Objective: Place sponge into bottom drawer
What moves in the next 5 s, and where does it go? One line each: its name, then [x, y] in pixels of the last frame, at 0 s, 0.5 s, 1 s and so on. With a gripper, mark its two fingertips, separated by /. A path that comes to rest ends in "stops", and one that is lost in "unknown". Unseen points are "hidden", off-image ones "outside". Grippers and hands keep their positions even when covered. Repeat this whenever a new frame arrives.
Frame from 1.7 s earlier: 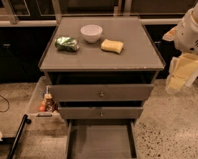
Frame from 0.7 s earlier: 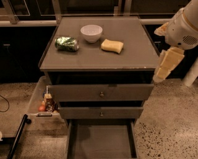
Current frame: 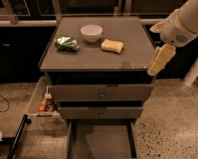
robot gripper with yellow fingers: [151, 74]/[150, 29] [144, 68]/[149, 25] [138, 64]/[146, 24] [133, 60]/[144, 24] [131, 59]/[144, 24] [127, 55]/[140, 24] [124, 53]/[136, 26] [121, 52]/[131, 28] [119, 53]/[128, 31] [113, 55]/[122, 33] [109, 58]/[118, 37]

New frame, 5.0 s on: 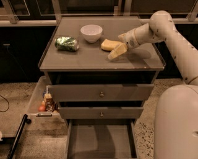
yellow sponge: [112, 46] [111, 47] [110, 47] [110, 47] [110, 47] [111, 48] [115, 52] [120, 59] [125, 74] [129, 90] [129, 94]
robot gripper with yellow fingers: [109, 58]/[118, 37] [109, 56]/[116, 39] [109, 54]/[114, 41] [109, 52]/[112, 43] [109, 52]/[112, 43] [110, 54]/[114, 44] [114, 58]/[118, 47] [119, 66]/[123, 53] [123, 83]/[127, 68] [127, 99]/[130, 83] [127, 103]/[131, 88]

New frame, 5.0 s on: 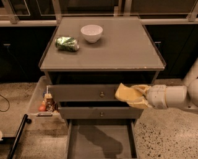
yellow sponge: [129, 94] [124, 98] [122, 105] [122, 114] [120, 120] [117, 124] [116, 130] [115, 131] [114, 131] [113, 132] [110, 132]
robot gripper with yellow fingers: [127, 103]/[131, 88] [122, 106]/[125, 91] [120, 113]/[123, 99] [121, 121]/[123, 108] [119, 127]/[121, 114] [116, 131]/[119, 118] [115, 137]/[118, 125] [114, 137]/[117, 126] [113, 137]/[116, 127] [112, 137]/[115, 127] [109, 138]/[113, 127]

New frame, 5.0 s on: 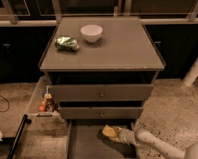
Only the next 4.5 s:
yellow sponge: [110, 132] [109, 133] [108, 133] [108, 133] [107, 133] [107, 134] [107, 134] [109, 135] stops
robot gripper with yellow fingers: [109, 138]/[113, 127] [108, 138]/[111, 128] [108, 139]/[110, 128] [107, 139]/[110, 129] [107, 139]/[110, 129] [106, 140]/[109, 129] [106, 142]/[109, 129] [108, 148]/[115, 125] [115, 148]/[122, 123] [119, 148]/[127, 122]

